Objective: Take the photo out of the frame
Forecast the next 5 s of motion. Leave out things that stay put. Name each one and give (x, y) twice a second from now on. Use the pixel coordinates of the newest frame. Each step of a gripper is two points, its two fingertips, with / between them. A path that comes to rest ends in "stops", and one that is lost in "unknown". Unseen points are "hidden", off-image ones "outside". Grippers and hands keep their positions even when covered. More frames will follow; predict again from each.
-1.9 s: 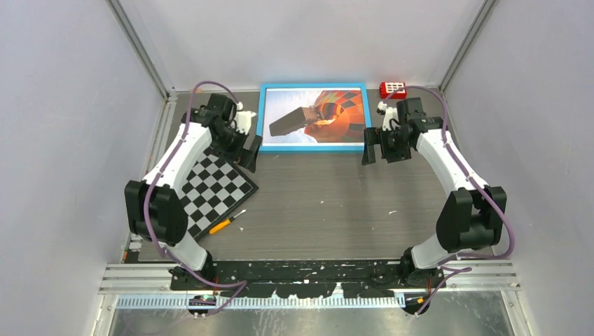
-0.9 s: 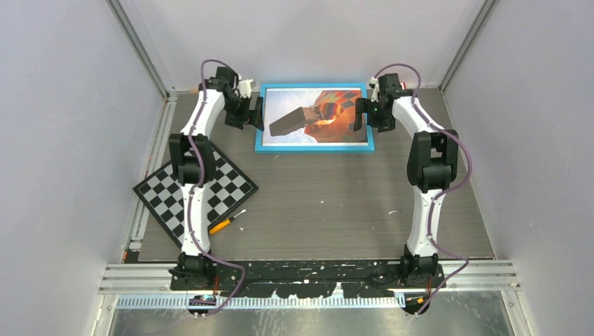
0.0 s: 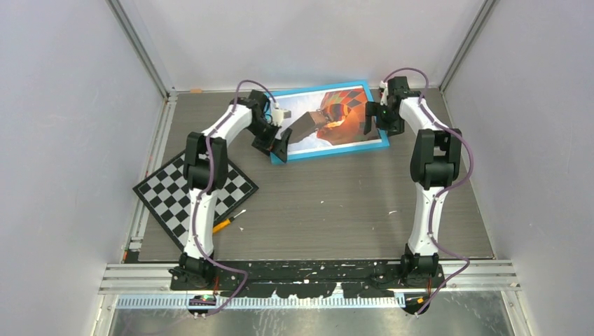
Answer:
blue picture frame: (326, 120) (329, 124) (330, 126) (330, 126) (333, 131) (341, 148) (344, 155) (344, 155) (351, 162) (345, 165) (343, 166)
robot's left gripper: (271, 155)/(287, 161) (277, 157)/(292, 161) (225, 135)/(243, 131) (212, 137)/(232, 134) (211, 139)/(231, 136) (215, 140)/(235, 139) (261, 143)/(280, 149) (277, 150)/(294, 155) (287, 181)/(300, 189) (285, 201)/(298, 214) (310, 198)/(314, 223)
robot's right gripper: (365, 134)/(387, 135) (346, 128)/(366, 128) (304, 146)/(314, 143) (295, 162)/(298, 160) (299, 172)/(300, 171) (338, 206)/(338, 206) (365, 197)/(376, 189) (377, 186)/(397, 188) (373, 181)/(392, 186) (371, 174)/(389, 181) (381, 172)/(400, 180)

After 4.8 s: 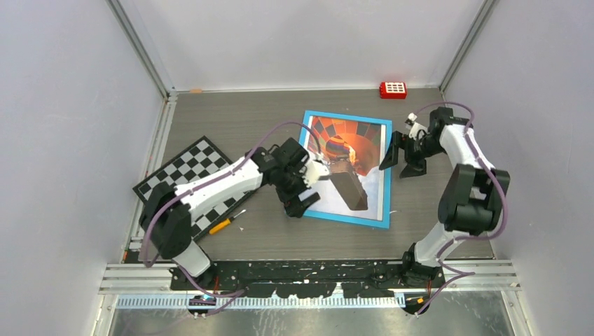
blue picture frame: (343, 166) (343, 166) (343, 166) (344, 166) (349, 166) (349, 162) (347, 156) (352, 149) (373, 143) (394, 134) (394, 127)
robot's left gripper: (292, 194)/(301, 216) (339, 209)/(337, 233) (347, 215)/(343, 231) (346, 220)/(346, 221) (352, 214)/(352, 217) (356, 207)/(356, 211) (358, 203)/(359, 206) (350, 162)/(358, 190) (287, 117)/(307, 138) (241, 108)/(267, 117) (243, 120)/(268, 122)
robot's right gripper: (380, 169)/(399, 176) (386, 178)/(403, 190) (391, 178)/(406, 193) (389, 178)/(403, 193) (388, 179)/(400, 194) (384, 173)/(391, 191) (383, 177)/(385, 187) (390, 166)/(392, 171) (408, 155)/(413, 159) (428, 137)/(435, 138) (416, 133)/(423, 131)

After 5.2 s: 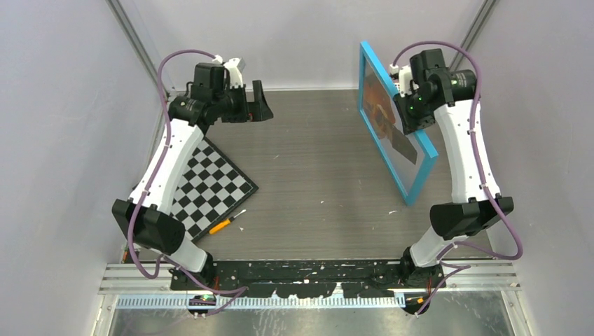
blue picture frame: (394, 124) (381, 128) (364, 129) (354, 132) (346, 151) (341, 166) (335, 179) (335, 176) stops
robot's left gripper: (247, 116)/(272, 114) (280, 98)/(301, 87) (310, 110)/(330, 95) (314, 117)/(328, 105) (310, 140)/(313, 136) (296, 162)/(300, 159) (290, 169)/(294, 167) (289, 163)/(293, 161) (283, 158)/(291, 156) (272, 145)/(285, 146) (236, 181)/(248, 190)
robot's right gripper: (407, 132)/(415, 129) (387, 135)/(394, 130) (370, 140)/(376, 135) (360, 147)/(365, 141) (336, 183)/(350, 159) (348, 166)/(369, 151) (377, 170)/(397, 173) (380, 181)/(400, 187) (376, 185)/(394, 193) (373, 184)/(390, 193) (359, 182)/(375, 186)

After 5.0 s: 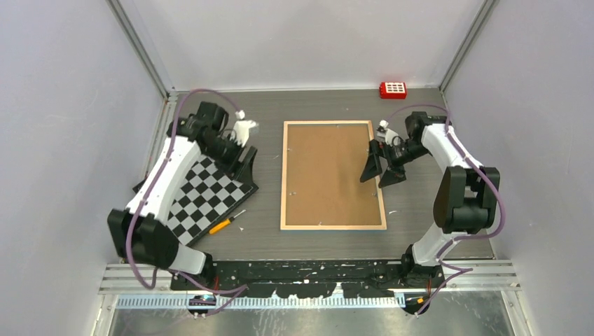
orange-handled screwdriver: (226, 222) (226, 222) (226, 222) (226, 222) (226, 222) (234, 224) (241, 226) (245, 224) (267, 208) (284, 203) (289, 211)
robot's left gripper: (239, 175)/(252, 183) (213, 217)/(221, 226) (216, 226)/(222, 237) (220, 222)/(225, 232) (219, 221)/(222, 231) (224, 220)/(226, 229) (239, 219)/(242, 230) (232, 225)/(232, 233) (259, 209)/(259, 210) (283, 209)/(283, 210) (287, 218)/(287, 219)
robot's right gripper: (361, 180)/(378, 186) (354, 181)/(372, 179) (354, 177)/(373, 174) (354, 177)/(373, 175) (354, 176)/(373, 174) (353, 174)/(372, 173) (353, 173)/(372, 172) (352, 175)/(371, 174) (339, 177)/(353, 177) (330, 189)/(339, 169) (317, 216)/(314, 189)

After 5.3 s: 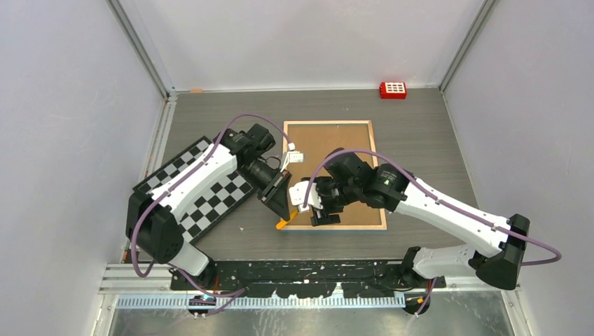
orange-handled screwdriver: (292, 216) (292, 188) (292, 159) (285, 160) (283, 163) (281, 165) hidden hidden (278, 134) (277, 134) (275, 142)
robot's left gripper: (289, 218)/(289, 218) (285, 207)/(290, 212) (255, 153)/(271, 160) (275, 147)/(280, 158) (287, 163)/(286, 167) (286, 163)/(287, 165) (282, 170)/(283, 172) (280, 182)/(282, 185) (286, 147)/(288, 150) (280, 132)/(283, 135) (277, 146)/(280, 149)
robot's right gripper: (314, 219)/(308, 195) (311, 207)/(311, 207) (308, 172)/(308, 172) (296, 175)/(297, 175) (293, 178)/(294, 178) (294, 177)/(295, 176) (319, 184)/(329, 169) (361, 186)/(379, 180) (368, 166)/(387, 165) (368, 165)/(377, 166) (362, 174)/(366, 173)

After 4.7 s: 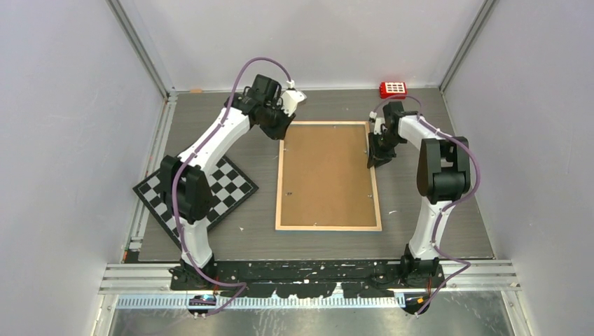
blue picture frame: (327, 174) (317, 185) stops
orange-handled screwdriver: (277, 135) (273, 149) (272, 152) (273, 151) (276, 149) (279, 149) (277, 149) (279, 152) (277, 153) (275, 153) (280, 154)
robot's left gripper: (281, 134)/(284, 137) (273, 151)/(276, 154) (272, 155)/(274, 159) (272, 153)/(274, 156) (274, 149)/(276, 153) (280, 147)/(282, 150) (278, 147)/(281, 149) (283, 146)/(285, 149) (276, 144)/(279, 147) (275, 151)/(278, 153) (282, 152)/(285, 154)
robot's right gripper: (369, 167)/(373, 167) (360, 176)/(364, 175) stops

